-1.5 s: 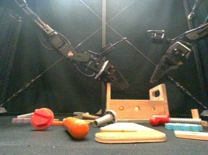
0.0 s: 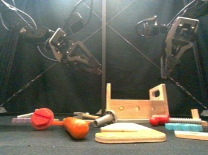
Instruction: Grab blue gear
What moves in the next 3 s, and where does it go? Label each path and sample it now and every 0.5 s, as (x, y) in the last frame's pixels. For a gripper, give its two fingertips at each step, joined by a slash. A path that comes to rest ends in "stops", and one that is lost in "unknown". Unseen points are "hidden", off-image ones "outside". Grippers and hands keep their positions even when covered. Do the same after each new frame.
blue gear: (184, 127) (184, 127) (184, 127) (184, 127) (184, 127) (188, 127) (181, 114)
left gripper: (101, 71)/(99, 74) (89, 71)/(86, 74) (83, 74)/(81, 76) stops
right gripper: (162, 78)/(165, 78) (171, 87)/(182, 85) (171, 106)/(190, 107) (173, 123)/(194, 130) (171, 125)/(193, 131) (175, 126)/(193, 131) (170, 112)/(184, 117)

